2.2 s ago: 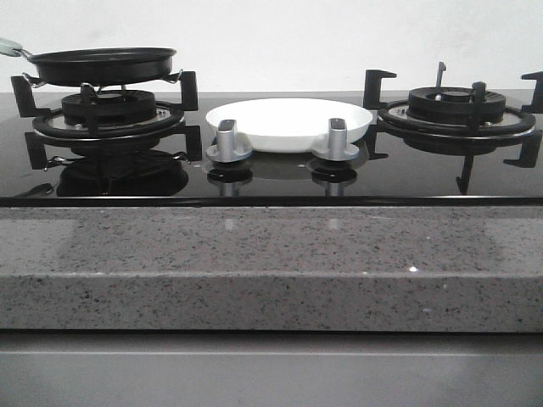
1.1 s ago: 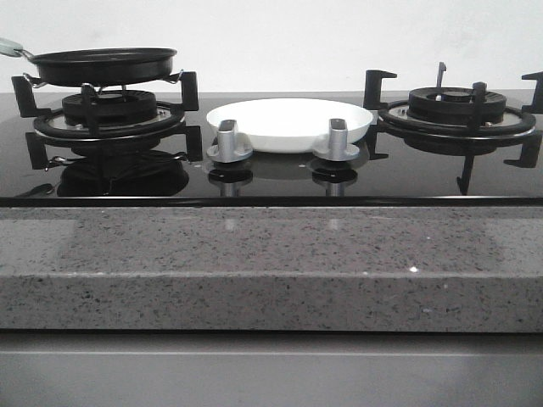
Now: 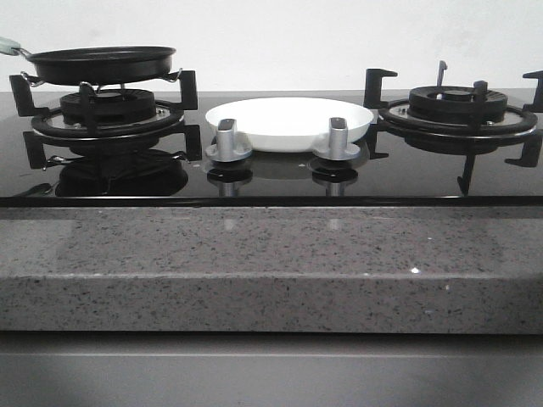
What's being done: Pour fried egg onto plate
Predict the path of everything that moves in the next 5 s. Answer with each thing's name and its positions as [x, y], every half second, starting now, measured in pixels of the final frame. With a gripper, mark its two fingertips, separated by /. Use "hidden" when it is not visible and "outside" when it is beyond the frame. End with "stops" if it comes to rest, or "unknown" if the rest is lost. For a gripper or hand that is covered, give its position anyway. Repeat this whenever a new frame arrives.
white plate: [289, 124] [289, 124] [289, 124] [289, 124] [289, 124] [289, 105] [288, 76] [287, 86] [286, 94] stops
robot's right gripper: outside outside [472, 35]/[516, 41] [380, 78]/[408, 81] [367, 110]/[387, 111] [359, 112]/[362, 113] [364, 55]/[366, 56] [370, 59]/[372, 59] [378, 75]/[380, 75] stops

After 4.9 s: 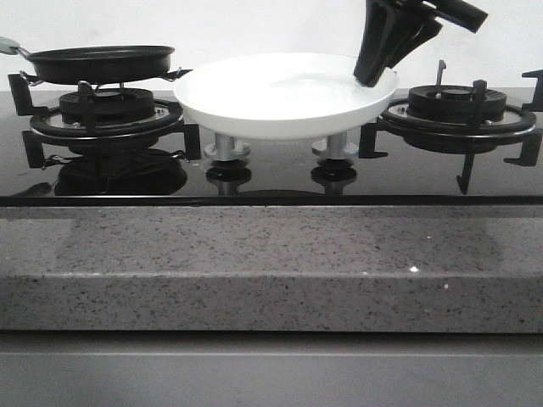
black frying pan: [99, 65] [99, 65] [100, 57] [107, 10] [204, 0] [217, 7] [219, 4] [221, 2] hidden [88, 22] [91, 57]
fried egg: hidden hidden hidden [115, 6] hidden [217, 12] [234, 60] [249, 98] stops
robot's left gripper: outside [9, 41]/[24, 4] [21, 21]/[25, 10] outside outside outside outside outside outside outside [14, 10]/[15, 1]

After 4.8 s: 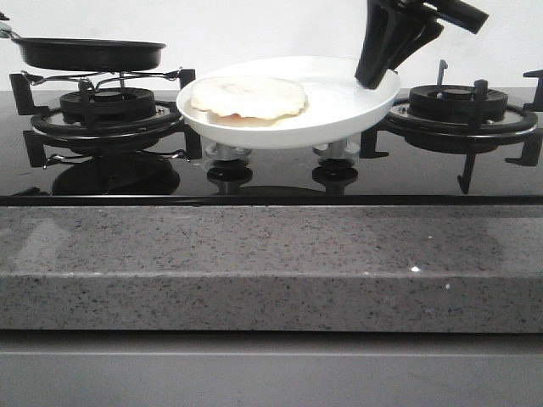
white plate: [288, 103] [288, 103] [288, 103] [288, 103] [288, 103] [288, 103] [288, 102] [288, 103] [292, 109] [295, 115] [295, 116]
black frying pan: [88, 54] [96, 60] [97, 64] stops
fried egg: [249, 98] [249, 98] [249, 98] [248, 98] [248, 98] [248, 98] [248, 98] [250, 99] [257, 104] [265, 109] [265, 110]
robot's left gripper: [11, 6]/outside [21, 14]/[23, 5] [18, 38]/outside outside outside outside outside outside stops
robot's right gripper: [378, 76]/[381, 77] [378, 76]/[381, 77] [378, 76]/[381, 77] [378, 76]/[381, 77] [378, 76]/[381, 77] [378, 76]/[381, 77] [378, 76]/[381, 77] [378, 75]/[380, 76] [378, 68]/[381, 69] [373, 103]/[375, 103] [372, 103]/[376, 104]

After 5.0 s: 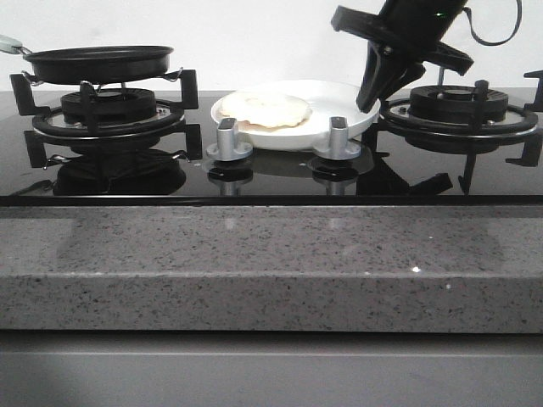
robot's right gripper: [373, 103]/[376, 104] [365, 78]/[389, 86] [379, 49]/[379, 49] outside outside outside outside stops

